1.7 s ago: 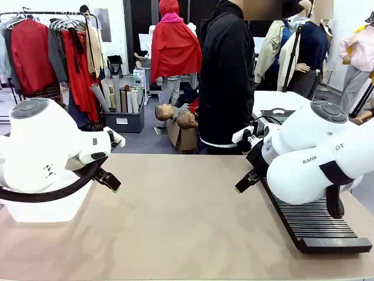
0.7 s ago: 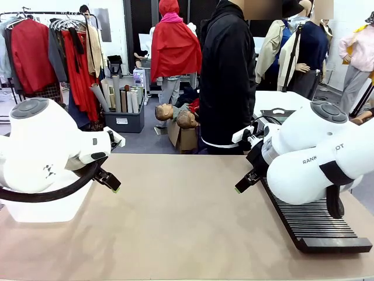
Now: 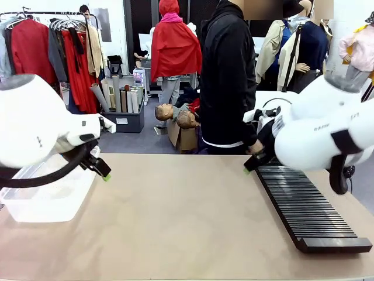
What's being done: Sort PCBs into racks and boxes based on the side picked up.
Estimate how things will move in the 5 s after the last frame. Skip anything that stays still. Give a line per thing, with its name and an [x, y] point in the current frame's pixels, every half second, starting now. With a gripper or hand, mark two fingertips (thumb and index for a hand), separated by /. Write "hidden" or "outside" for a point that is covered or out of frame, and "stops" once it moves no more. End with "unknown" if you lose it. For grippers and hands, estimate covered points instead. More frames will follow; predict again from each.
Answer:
dark rectangular tray: [293, 121] [293, 121] [288, 117] [271, 112] [247, 117] [215, 123] [182, 128] [182, 132] [185, 137] [189, 138] [191, 138]
green circuit board: hidden hidden hidden [270, 118] [236, 120] [200, 124] [163, 127] [163, 131] [165, 135] [173, 128] [184, 119]
green circuit board: hidden hidden hidden [270, 109] [253, 114] [225, 121] [196, 127] [196, 131] [199, 135] [201, 136] [203, 136]
hand on the left: [261, 149]/[256, 155] [295, 137]/[290, 142] [302, 124]/[297, 129] [264, 117]/[261, 122] [222, 120]/[219, 125] [179, 122]/[176, 127] [137, 124]/[133, 129] [150, 120]/[138, 120] [170, 129]/[155, 133] [174, 123]/[165, 126] [183, 114]/[176, 120]
hand on the right: outside outside outside [263, 102]/[269, 101] [259, 107]/[263, 109] [241, 115]/[243, 120] [224, 124]/[223, 131] [224, 126]/[224, 135] [227, 131]/[226, 139] [229, 132]/[229, 140] [231, 132]/[231, 140]
robot's left gripper: [107, 179]/[88, 168] [84, 141]/[70, 138] [55, 130]/[42, 132] [40, 119]/[29, 126] stops
robot's right gripper: [265, 161]/[246, 171] [278, 142]/[260, 143] [304, 129]/[295, 120] [331, 125]/[327, 112] stops

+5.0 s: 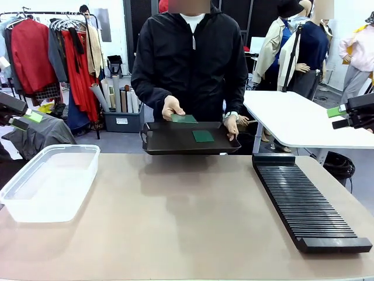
green circuit board: [184, 119] [184, 128] [184, 137] [182, 144] [179, 144] [181, 143] [180, 146] [177, 148] stops
hand on the left: [183, 114]/[176, 120] [183, 122]/[176, 128] [183, 131]/[175, 135] [181, 137]/[174, 140] [179, 138]/[171, 141] [180, 137]/[173, 140] [180, 140]/[173, 142] [177, 141]/[170, 144] stops
robot's left gripper: [39, 120]/[28, 126] [40, 121]/[28, 127] [67, 124]/[61, 137] [86, 126]/[82, 145] [109, 136]/[105, 155] [131, 142]/[127, 162] [149, 138]/[146, 159] [164, 139]/[162, 161] [174, 138]/[173, 160] [177, 142]/[176, 161] [179, 149]/[178, 156]

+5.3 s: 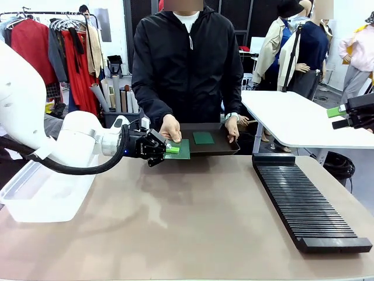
green circuit board: [176, 149] [176, 150] [176, 150] [176, 150] [176, 150] [176, 150] [176, 150] [166, 147] [124, 137] [83, 135] [58, 145]
hand on the left: [178, 141]/[171, 143] [178, 142]/[171, 144] [178, 142]/[171, 144] [178, 142]/[171, 144] [175, 133]/[173, 139] [176, 130]/[176, 138] [162, 127]/[159, 132] [144, 127]/[138, 131] [147, 131]/[143, 135] stops
hand on the right: [231, 134]/[230, 142] [230, 133]/[230, 142] [230, 134]/[229, 142] [229, 134]/[228, 142] [228, 134]/[227, 142] [228, 136]/[227, 143] [230, 135]/[229, 142] [234, 133]/[234, 141] [237, 133]/[236, 141] stops
robot's left gripper: [179, 152]/[179, 153] [179, 153]/[179, 154] [179, 153]/[179, 154] [179, 153]/[179, 154] [179, 153]/[179, 154] [179, 153]/[179, 154] [179, 153]/[179, 154] [170, 151]/[170, 151] [128, 140]/[128, 141] [84, 138]/[84, 139] [59, 147]/[59, 148]

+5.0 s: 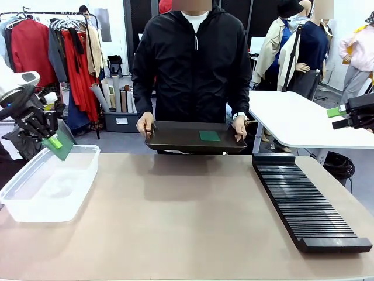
green circuit board: [58, 145] [57, 156] [67, 173] [71, 178] [70, 181] [70, 188] stops
green circuit board: [210, 136] [210, 136] [210, 136] [210, 136] [210, 136] [212, 135] [211, 135] [211, 132] [209, 126] [205, 119] [199, 113]
hand on the right: [239, 133]/[238, 141] [239, 133]/[238, 141] [239, 133]/[238, 141] [240, 134]/[238, 142] [224, 125]/[239, 131] [203, 130]/[223, 133] [205, 131]/[222, 132] [207, 125]/[220, 126] [205, 119]/[216, 122] [202, 114]/[212, 119] [196, 109]/[204, 115]
robot's left gripper: [59, 147]/[59, 148] [57, 157]/[57, 158] [68, 176]/[67, 177] [71, 182]/[71, 182] [73, 178]/[66, 181] [72, 170]/[53, 176] [67, 158]/[41, 164] [67, 157]/[41, 164] [67, 157]/[41, 164] [73, 147]/[49, 157] [71, 119]/[59, 138]

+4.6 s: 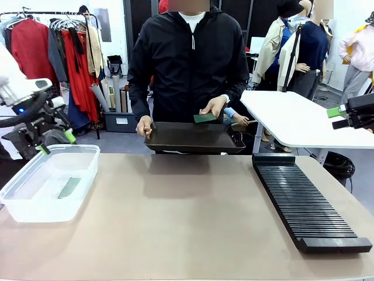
green circuit board: [205, 118] [198, 112] [192, 111] [191, 127] [186, 137] [188, 134] [188, 136] [187, 138] [187, 139] stops
hand on the right: [201, 113]/[212, 118] [195, 108]/[202, 114] [189, 107]/[195, 113] [187, 120]/[198, 125] [184, 129]/[196, 134] [186, 126]/[197, 131] [186, 128]/[197, 133] [185, 130]/[197, 135] [185, 131]/[196, 136] stops
robot's left gripper: [72, 140]/[50, 152] [73, 114]/[64, 135] [75, 97]/[73, 121] [76, 98]/[74, 123] [76, 98]/[74, 123] [76, 98]/[74, 123] [80, 101]/[78, 125] [102, 108]/[101, 132] [125, 122]/[125, 145] [143, 127]/[143, 149] [165, 131]/[164, 154]

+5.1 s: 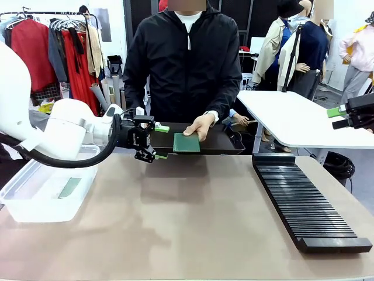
hand on the left: [146, 131]/[143, 138] [146, 131]/[143, 138] [146, 131]/[143, 138] [146, 131]/[143, 138] [145, 131]/[142, 138] [144, 131]/[141, 138] [144, 130]/[141, 137] [143, 130]/[140, 137] [141, 130]/[138, 137] [142, 130]/[138, 136] [142, 125]/[138, 132]
hand on the right: [185, 134]/[196, 139] [185, 135]/[197, 140] [186, 136]/[197, 141] [186, 136]/[197, 141] [185, 136]/[196, 140] [185, 135]/[196, 139] [185, 135]/[196, 139] [194, 133]/[205, 138] [233, 126]/[238, 133] [235, 133]/[232, 142] [236, 126]/[233, 136]
robot's left gripper: [168, 132]/[167, 155] [179, 136]/[178, 159] [183, 135]/[183, 158] [187, 143]/[187, 155] [189, 148]/[189, 149] stops

